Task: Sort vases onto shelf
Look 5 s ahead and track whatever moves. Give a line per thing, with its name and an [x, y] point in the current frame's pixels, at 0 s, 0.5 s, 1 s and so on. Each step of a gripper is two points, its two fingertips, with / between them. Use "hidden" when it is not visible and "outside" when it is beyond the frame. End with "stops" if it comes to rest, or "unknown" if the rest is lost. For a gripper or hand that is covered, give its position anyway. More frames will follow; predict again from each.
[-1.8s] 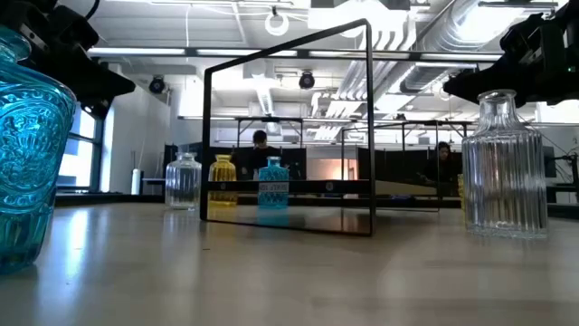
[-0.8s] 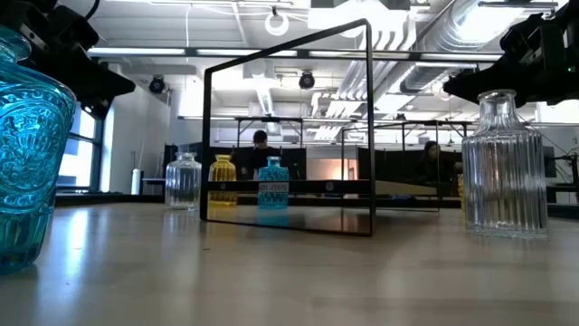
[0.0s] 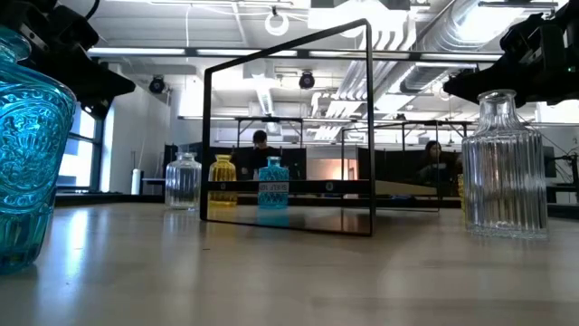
robot's left gripper: [133, 88]/[133, 88] [144, 79]/[144, 79] [143, 0]/outside outside outside [237, 61]/[237, 61] [197, 97]/[197, 97] [190, 110]/[189, 109] [187, 143]/[181, 143] [191, 148]/[187, 149] [192, 149]/[189, 149]

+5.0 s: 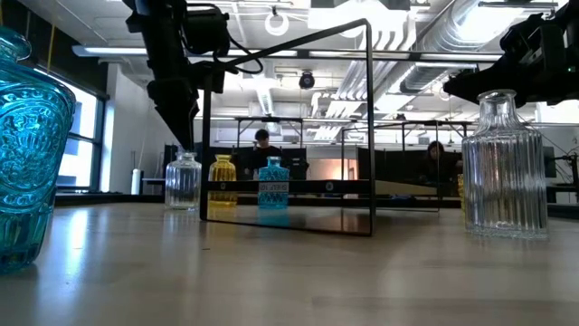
clear ribbed glass vase: [184, 181] [184, 181] [187, 181] [190, 180] [200, 173] [220, 155] [258, 124] [288, 116] [302, 140] [310, 154] [313, 153]
robot's left gripper: [192, 149]/[189, 149] [191, 149]/[189, 149] [193, 165]/[191, 166] [192, 163]/[192, 163] [196, 160]/[196, 160] [218, 138]/[218, 138] [257, 93]/[258, 93] [295, 98]/[295, 97] [303, 113]/[303, 113] [308, 131]/[308, 131] [311, 130]/[311, 129]

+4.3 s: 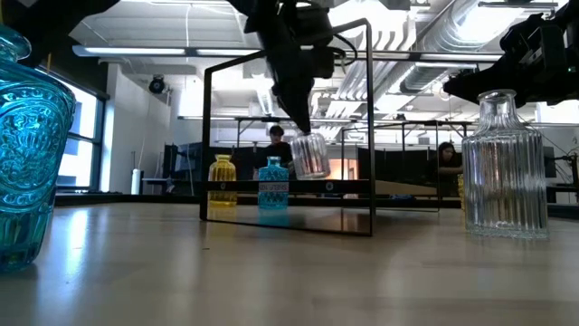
robot's left gripper: [307, 131]/[307, 130] [310, 130]/[310, 129] [311, 129]/[312, 129] [311, 130]/[312, 128] [311, 130]/[311, 129] [311, 130]/[311, 128] [312, 130]/[312, 128] [312, 130]/[313, 126] [317, 128]/[318, 124] [325, 125]/[326, 123] [303, 94]/[305, 91]

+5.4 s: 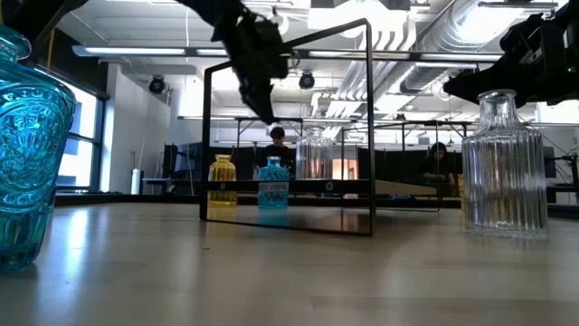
blue patterned glass vase: [273, 184] [273, 184] [273, 184] [272, 184] [272, 184] [267, 183] [258, 173] [258, 147] [268, 122] [270, 125] [273, 129]
robot's left gripper: [271, 124]/[272, 122] [271, 148]/[270, 148] [274, 151]/[274, 152] [275, 161]/[275, 162] [274, 162]/[274, 162] [271, 161]/[271, 161] [271, 146]/[271, 146] [265, 125]/[265, 125] [263, 76]/[263, 75] [266, 84]/[266, 84] [269, 97]/[269, 96]

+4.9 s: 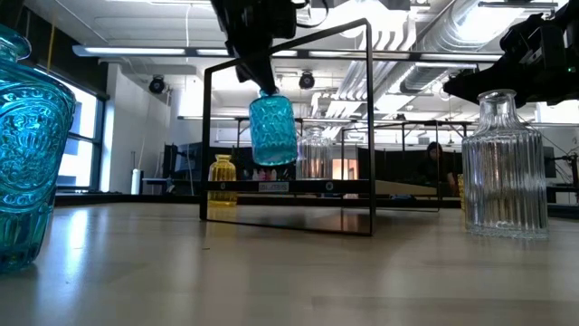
blue patterned glass vase: [272, 128] [277, 133] [281, 138] [288, 145] stops
robot's left gripper: [271, 93]/[271, 92] [270, 104]/[270, 104] [281, 102]/[281, 100] [285, 111]/[285, 108] [287, 108]/[288, 103] [291, 101]/[291, 95] [286, 54]/[287, 50] [238, 24]/[237, 19] [203, 65]/[204, 63] [217, 115]/[220, 114] [224, 139]/[226, 138]

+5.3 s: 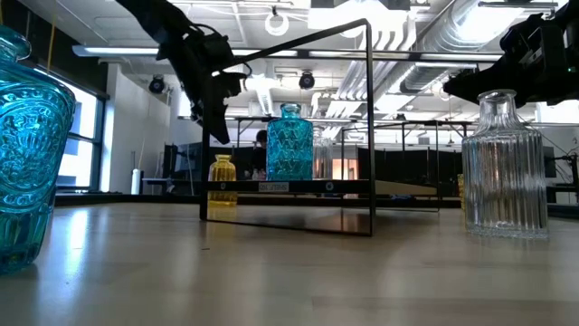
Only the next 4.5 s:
yellow glass vase: [223, 181] [223, 181] [223, 181] [226, 181] [241, 171] [262, 154] [283, 137] [309, 137] [329, 147] [335, 155]
robot's left gripper: [227, 142]/[228, 142] [222, 152]/[223, 152] [225, 158]/[227, 157] [228, 160]/[229, 160] [239, 157]/[239, 157] [259, 134]/[259, 134] [284, 112]/[284, 112] [299, 118]/[299, 118] [325, 124]/[325, 124] [329, 131]/[329, 131]

